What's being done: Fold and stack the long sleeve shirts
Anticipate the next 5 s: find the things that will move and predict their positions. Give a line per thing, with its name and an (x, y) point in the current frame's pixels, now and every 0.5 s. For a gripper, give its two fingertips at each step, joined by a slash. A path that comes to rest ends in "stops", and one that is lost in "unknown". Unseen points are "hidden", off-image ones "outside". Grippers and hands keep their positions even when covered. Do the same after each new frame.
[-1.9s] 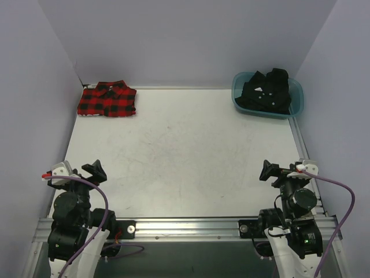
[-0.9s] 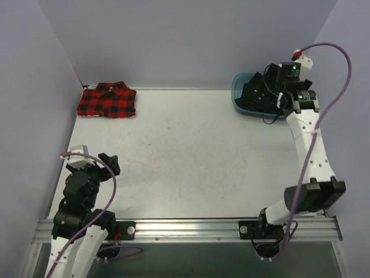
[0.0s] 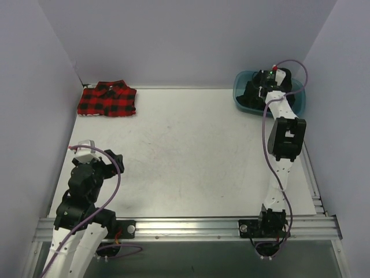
black long sleeve shirt: (267, 92) (252, 57) (185, 73) (165, 106) (178, 145) (178, 146) (178, 146) (179, 147) (191, 142) (191, 155) (191, 158)
robot's left gripper: (101, 160)/(121, 155) (100, 159)/(119, 155) (99, 159)/(118, 155) (98, 160)/(117, 155) (112, 159)/(130, 155) (133, 158)/(148, 152) (145, 142)/(159, 137) (145, 161)/(155, 157) (141, 159)/(149, 155) (133, 152)/(145, 147) (140, 154)/(155, 149)
robot's right gripper: (262, 100)/(264, 100) (254, 37)/(257, 37) (187, 36)/(191, 34) (176, 72)/(181, 69) (233, 149)/(252, 149) (205, 158)/(221, 154) (194, 128)/(209, 127) (198, 131)/(199, 131) (238, 119)/(240, 119) (242, 163)/(255, 166) (226, 151)/(241, 150)

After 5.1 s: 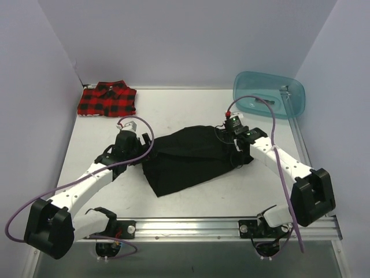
black long sleeve shirt: (191, 158) (192, 158) (196, 150) (196, 154) (194, 154) (184, 133) (177, 103) (186, 133) (186, 133) (186, 134) (186, 137)
robot's left gripper: (142, 157)/(157, 152) (143, 161)/(158, 156) (141, 158)/(155, 152) (149, 154)/(163, 150) (158, 151)/(163, 149) (145, 103)/(145, 103) (137, 95)/(137, 95) (138, 169)/(147, 166) (134, 160)/(148, 154) (116, 148)/(131, 142) (116, 147)/(131, 141)
robot's right gripper: (226, 150)/(240, 149) (240, 143)/(242, 143) (258, 114)/(260, 115) (248, 123)/(250, 123) (247, 127)/(249, 126) (240, 110)/(242, 110) (234, 103)/(237, 102) (231, 160)/(242, 161) (191, 159)/(200, 152) (168, 174)/(173, 169) (186, 193)/(188, 192)

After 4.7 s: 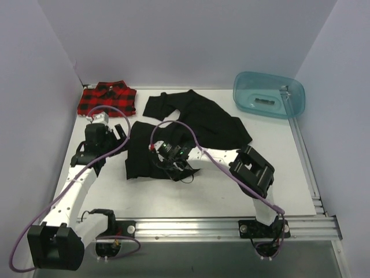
black long sleeve shirt: (186, 134) (187, 139) (187, 142) (186, 138) (185, 134) (187, 138) (190, 150) (195, 155) (197, 156) (200, 157) (200, 157)
robot's left gripper: (115, 147)/(130, 142) (122, 148)/(136, 143) (158, 162)/(172, 165) (172, 175)/(172, 175) (161, 141)/(161, 141) (166, 173)/(166, 173) (179, 211)/(179, 220) (154, 150)/(163, 151) (142, 154)/(149, 150) (141, 151)/(150, 147) (161, 160)/(174, 164)
robot's right gripper: (170, 177)/(172, 176) (189, 193)/(195, 188) (208, 154)/(222, 152) (218, 155)/(233, 155) (214, 143)/(227, 145) (223, 141)/(236, 144) (224, 145)/(237, 148) (221, 154)/(232, 157) (235, 164)/(239, 167) (236, 156)/(244, 160) (211, 162)/(222, 163)

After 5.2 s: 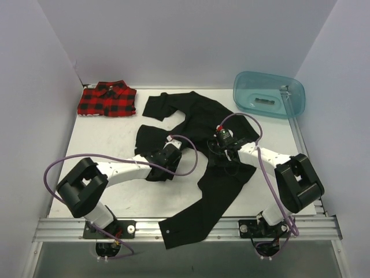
robot's left gripper: (158, 169)/(169, 173) (159, 169)/(159, 169) (133, 124)/(133, 124) (133, 104)/(133, 104) (140, 98)/(140, 98) (140, 99)/(140, 99) (135, 92)/(135, 92) (133, 108)/(146, 107) (108, 116)/(127, 113) (98, 135)/(116, 130) (98, 134)/(116, 129)
robot's right gripper: (210, 166)/(222, 166) (213, 169)/(224, 169) (225, 183)/(235, 183) (227, 189)/(237, 189) (197, 169)/(206, 164) (188, 171)/(192, 168) (195, 183)/(196, 182) (193, 201)/(198, 191) (162, 187)/(165, 179) (165, 180)/(168, 173) (167, 176)/(171, 169)

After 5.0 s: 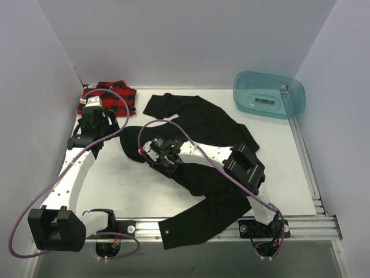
black long sleeve shirt: (198, 160) (198, 160) (198, 160) (195, 163) (187, 165) (185, 166) (185, 166) (183, 160) (183, 158) stops
robot's left gripper: (98, 134)/(116, 129) (99, 134)/(117, 129) (99, 134)/(117, 129) (98, 134)/(116, 129) (99, 134)/(116, 129) (117, 146)/(133, 141) (130, 153)/(144, 147) (133, 129)/(146, 124) (116, 137)/(131, 129) (124, 181)/(136, 173) (123, 167)/(134, 158)
robot's right gripper: (167, 176)/(171, 169) (166, 178)/(169, 173) (168, 174)/(169, 173) (156, 184)/(156, 183) (143, 206)/(144, 201) (183, 173)/(191, 167) (223, 167)/(233, 169) (220, 159)/(230, 163) (229, 152)/(242, 156) (235, 175)/(246, 179) (232, 174)/(242, 178)

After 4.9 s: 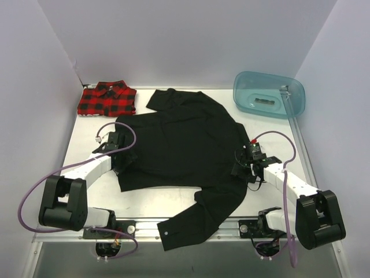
robot's left gripper: (124, 168)/(134, 160) (116, 175)/(128, 165) (121, 201)/(130, 193) (125, 200)/(128, 196) (127, 198)/(127, 198) (126, 196)/(126, 196) (123, 177)/(123, 177) (123, 169)/(123, 169) (118, 169)/(124, 164) (112, 162)/(128, 152) (162, 183)/(179, 192)
robot's right gripper: (232, 175)/(242, 179) (241, 167)/(254, 175) (244, 173)/(257, 181) (245, 179)/(257, 187) (236, 177)/(243, 181) (243, 182)/(244, 183) (244, 164)/(245, 164) (240, 157)/(241, 158) (234, 148)/(241, 152) (229, 148)/(243, 151) (226, 165)/(239, 168)

